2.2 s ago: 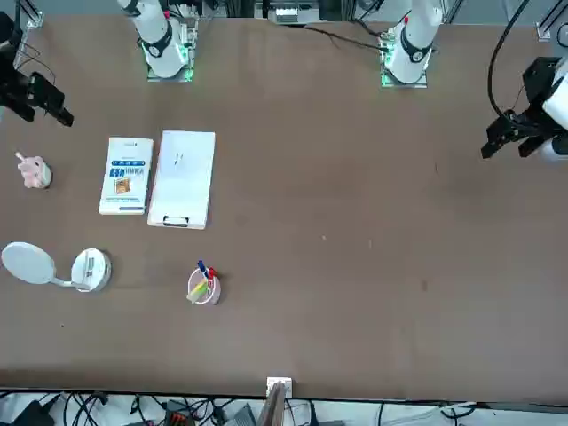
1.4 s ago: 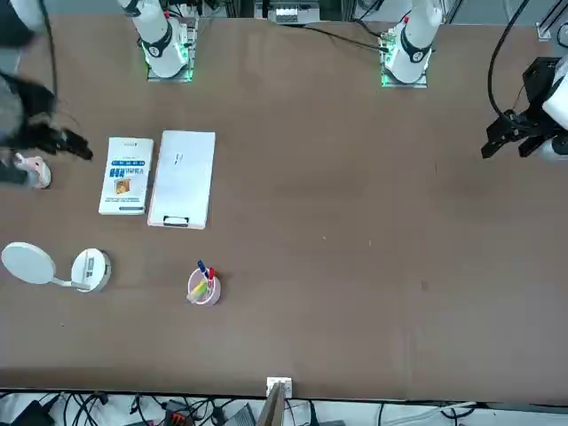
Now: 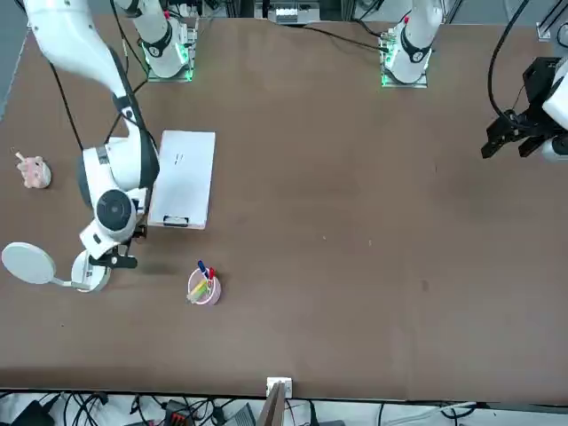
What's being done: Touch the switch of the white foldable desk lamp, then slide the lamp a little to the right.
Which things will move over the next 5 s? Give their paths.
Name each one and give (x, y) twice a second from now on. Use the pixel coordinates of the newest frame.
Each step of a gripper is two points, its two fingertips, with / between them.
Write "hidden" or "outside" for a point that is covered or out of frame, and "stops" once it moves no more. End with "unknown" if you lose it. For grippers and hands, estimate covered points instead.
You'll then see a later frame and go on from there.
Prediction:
left gripper: (115, 250)/(108, 248) (109, 254)/(104, 253) (102, 257)/(97, 256) (98, 259)/(93, 257) (97, 261)/(91, 259) stops

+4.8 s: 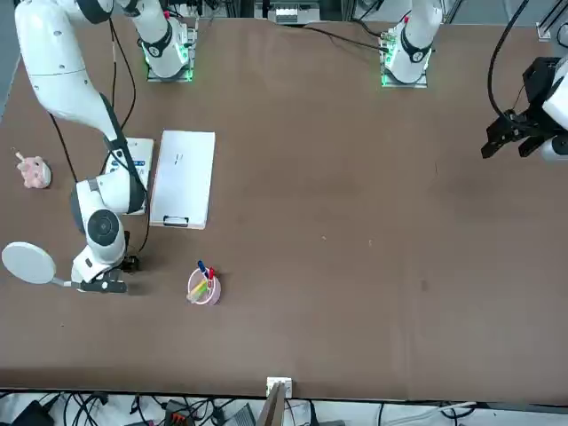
left gripper: (93, 264)/(88, 262) (93, 263)/(88, 261) (98, 260)/(91, 258) (111, 253)/(100, 248) (118, 246)/(103, 243) (106, 242)/(87, 256) (92, 245)/(71, 272) (90, 248)/(72, 280) (94, 248)/(83, 286) (94, 249)/(86, 294) (92, 248)/(84, 294)

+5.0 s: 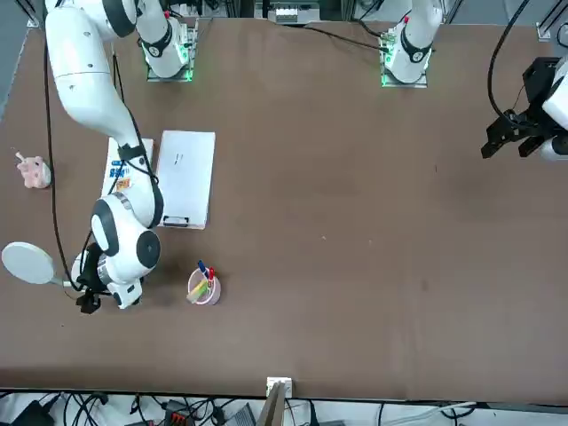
white foldable desk lamp: (56, 267) (56, 267) (56, 267) (56, 266) (55, 262) (48, 254) (36, 238) (25, 219) (22, 205) (27, 199) (38, 201)
left gripper: (92, 248)/(84, 294) (92, 248)/(84, 293) (91, 248)/(84, 292) (90, 250)/(83, 291) (88, 249)/(81, 288) (82, 244)/(72, 283) (76, 233)/(58, 270) (69, 221)/(45, 254) (68, 213)/(41, 243) (72, 210)/(44, 240) (82, 209)/(55, 240)

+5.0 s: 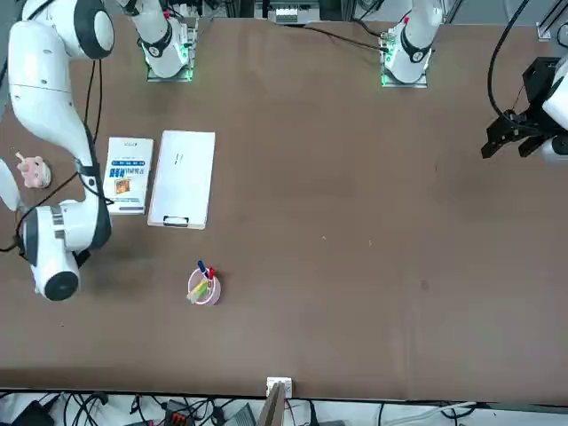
white foldable desk lamp: (38, 201) (43, 202) (47, 204) (49, 206) stops
left gripper: (82, 209)/(55, 240) (86, 209)/(59, 240) (89, 209)/(62, 240) (93, 208)/(63, 242) (96, 206)/(62, 246) (98, 202)/(62, 244) (101, 190)/(67, 227) (108, 168)/(79, 192) (119, 135)/(97, 139) (126, 110)/(105, 101) (118, 113)/(81, 111)

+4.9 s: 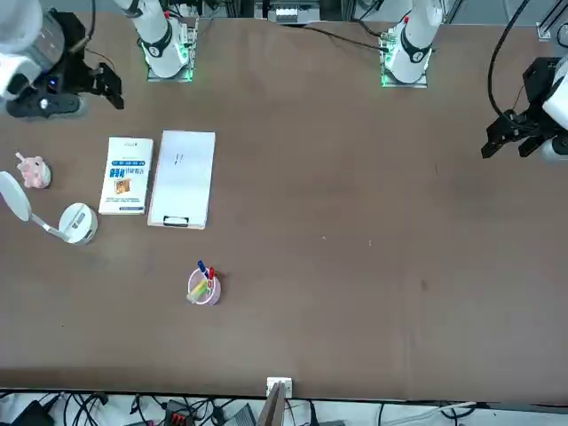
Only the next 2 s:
left gripper: (122, 108)/(85, 106) (107, 126)/(70, 127) (108, 125)/(72, 121) (104, 122)/(67, 118) (84, 125)/(49, 122)

